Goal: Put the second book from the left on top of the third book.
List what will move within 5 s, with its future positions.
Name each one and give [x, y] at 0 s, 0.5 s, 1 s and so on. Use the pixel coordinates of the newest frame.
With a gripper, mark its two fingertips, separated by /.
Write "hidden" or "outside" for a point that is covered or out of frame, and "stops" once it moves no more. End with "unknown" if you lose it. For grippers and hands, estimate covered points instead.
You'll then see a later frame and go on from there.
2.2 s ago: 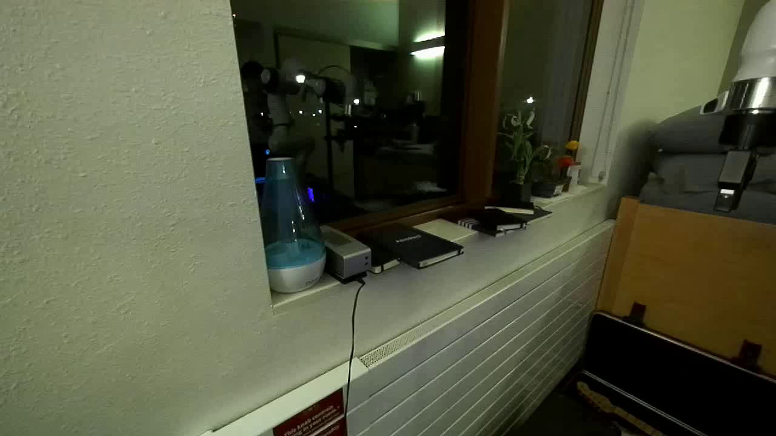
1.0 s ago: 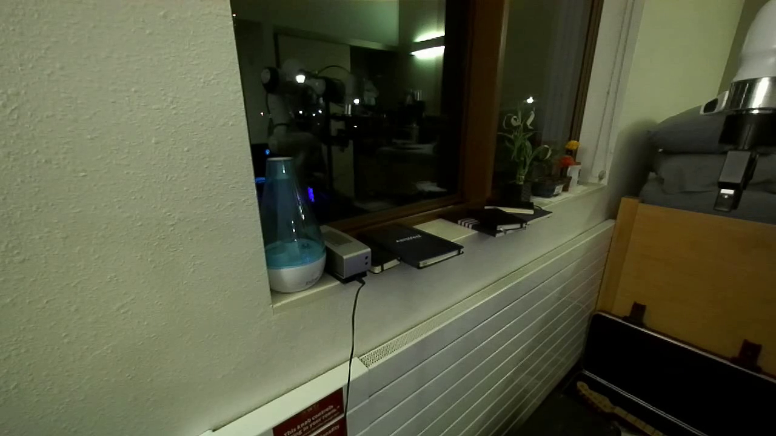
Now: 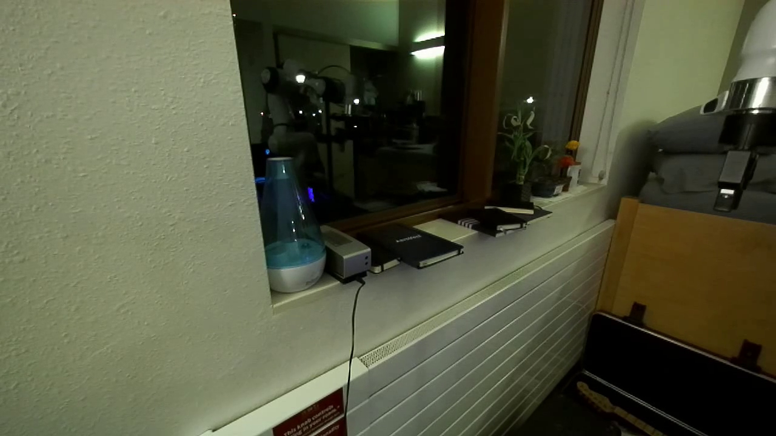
gripper: [730, 208]/[722, 211] [728, 208]/[721, 211] [673, 203]/[668, 210] [612, 213]/[611, 226] [582, 225]/[587, 246] [554, 215]/[561, 245] [538, 217]/[545, 251] [524, 223]/[537, 266] [521, 215]/[532, 260] [522, 218]/[528, 262] [516, 215]/[515, 257]

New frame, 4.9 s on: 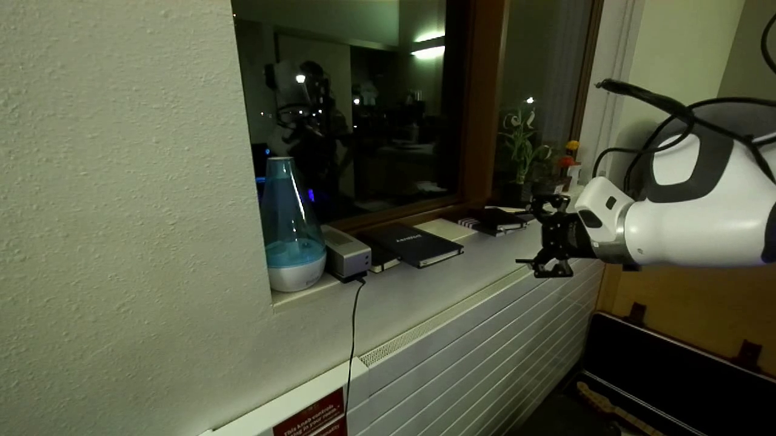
gripper: [517, 215]/[518, 258] [515, 218]/[512, 260] [503, 222]/[502, 266] [495, 223]/[493, 269] [494, 225]/[493, 271] [486, 232]/[484, 277] [473, 229]/[468, 271] [461, 235]/[456, 274] [442, 218]/[437, 256] [429, 217]/[425, 254] [418, 226]/[415, 254]

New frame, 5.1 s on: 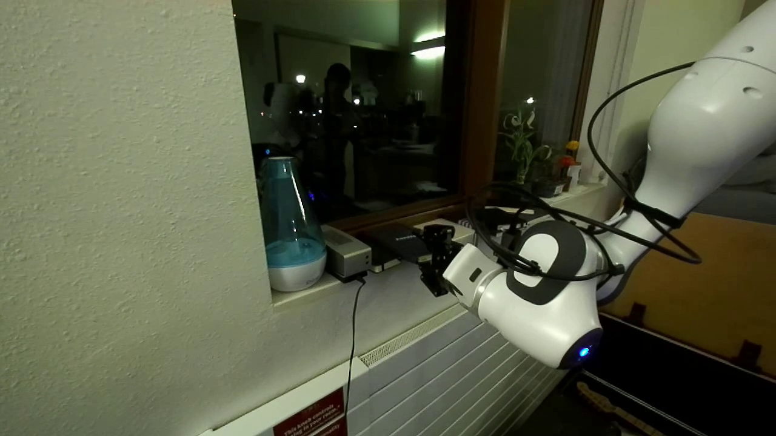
large black notebook: [411, 242] [410, 241] [409, 241] [413, 237] [424, 223] [442, 219] [464, 217] [483, 211] [491, 205] [497, 199] [492, 205]
gripper: [415, 230]/[412, 254] [408, 243]/[408, 251] [409, 244]/[408, 251] [412, 242]/[411, 250] [424, 225]/[423, 233] [444, 222]/[443, 230] [467, 220]/[466, 227] [484, 212]/[484, 219] [499, 202]/[499, 209] [503, 197]/[503, 204] [497, 201]/[497, 209]

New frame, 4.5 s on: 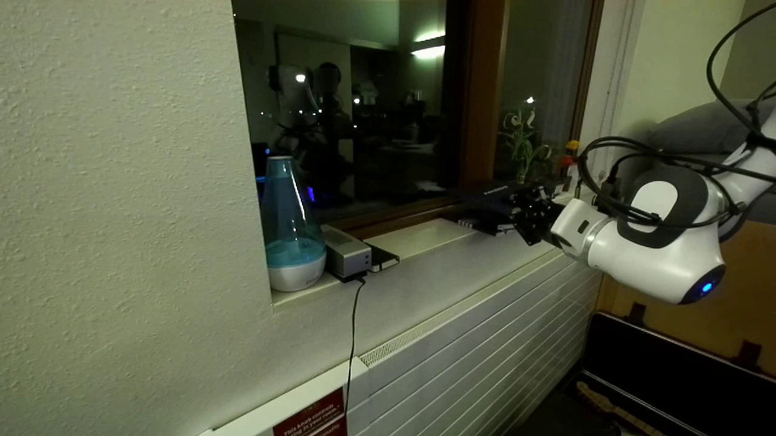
large black notebook: [497, 199] [492, 205] [487, 208] [475, 204] [468, 201] [471, 202] [479, 206] [487, 208] [488, 207] [482, 204] [477, 201]
gripper: [502, 198]/[502, 205] [497, 202]/[496, 209] [496, 201]/[495, 209] [483, 199]/[481, 207] [478, 195]/[477, 202] [486, 198]/[485, 205] [493, 201]/[492, 208] [500, 202]/[500, 210] [502, 201]/[502, 208] [496, 197]/[496, 204] [484, 193]/[484, 200]

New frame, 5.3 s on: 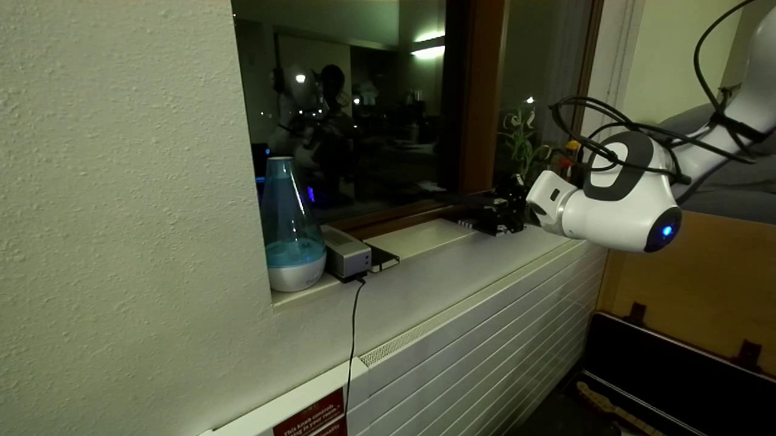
large black notebook: [475, 200] [481, 198] [486, 201] [490, 209] [489, 217] stops
gripper: [486, 193]/[486, 200] [494, 191]/[494, 199] [498, 188]/[498, 196] [498, 180]/[498, 204] [482, 188]/[483, 225] [471, 198]/[471, 239] [472, 214]/[466, 257] [466, 248]/[454, 295] [489, 326]/[474, 403] [531, 319]/[500, 386] [559, 280]/[518, 327]

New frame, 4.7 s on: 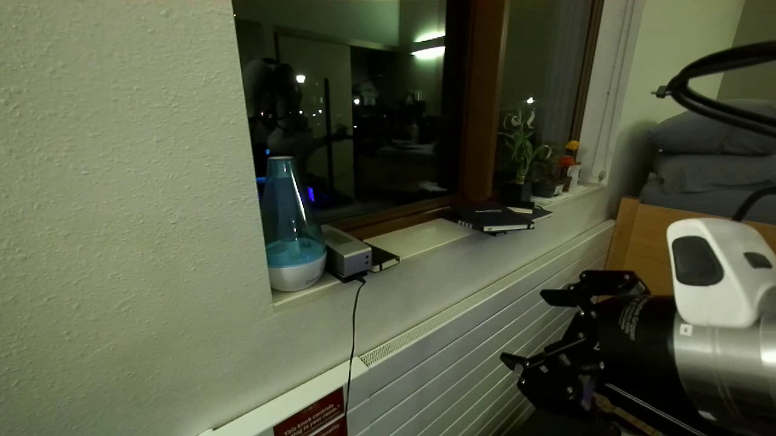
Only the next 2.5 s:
gripper: [544, 299]/[507, 356] [573, 264]/[528, 305] [590, 227]/[539, 255] [603, 205]/[549, 226] [619, 202]/[562, 221] [638, 196]/[579, 212]

